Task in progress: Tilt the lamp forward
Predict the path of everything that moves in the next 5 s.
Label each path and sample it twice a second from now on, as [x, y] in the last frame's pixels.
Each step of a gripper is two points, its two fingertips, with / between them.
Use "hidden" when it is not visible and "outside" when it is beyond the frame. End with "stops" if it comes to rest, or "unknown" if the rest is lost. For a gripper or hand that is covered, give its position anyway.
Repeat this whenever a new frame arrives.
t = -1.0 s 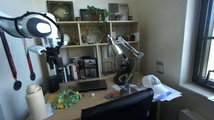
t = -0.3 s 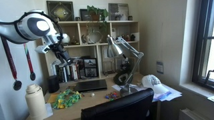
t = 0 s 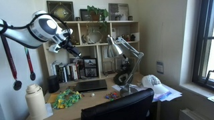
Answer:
silver desk lamp: [125, 65] [125, 65] [125, 65] [126, 65] [126, 64] [127, 64] [127, 64] [125, 65] [124, 65] [124, 65] [120, 66]
gripper: [81, 57]/[76, 56] [103, 45]/[98, 45] [108, 41]/[103, 41] [109, 41]/[104, 41] [111, 40]/[107, 40] [113, 40]/[108, 40] [114, 40]/[110, 40] [116, 39]/[113, 40] [118, 38]/[117, 39] [117, 39]/[115, 40] [112, 42]/[111, 42]

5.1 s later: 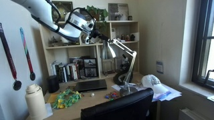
silver desk lamp: [119, 66] [115, 67] [115, 67] [116, 67] [119, 69] [119, 71] [119, 73] [119, 74] stops
gripper: [111, 42]/[110, 42] [105, 43]/[103, 43] [103, 44]/[102, 44] [107, 45]/[105, 45] [113, 47]/[111, 47] [113, 54]/[111, 54] [113, 60]/[111, 60] [115, 61]/[112, 61] [115, 64]/[113, 64] [118, 64]/[114, 64] [118, 59]/[114, 59]

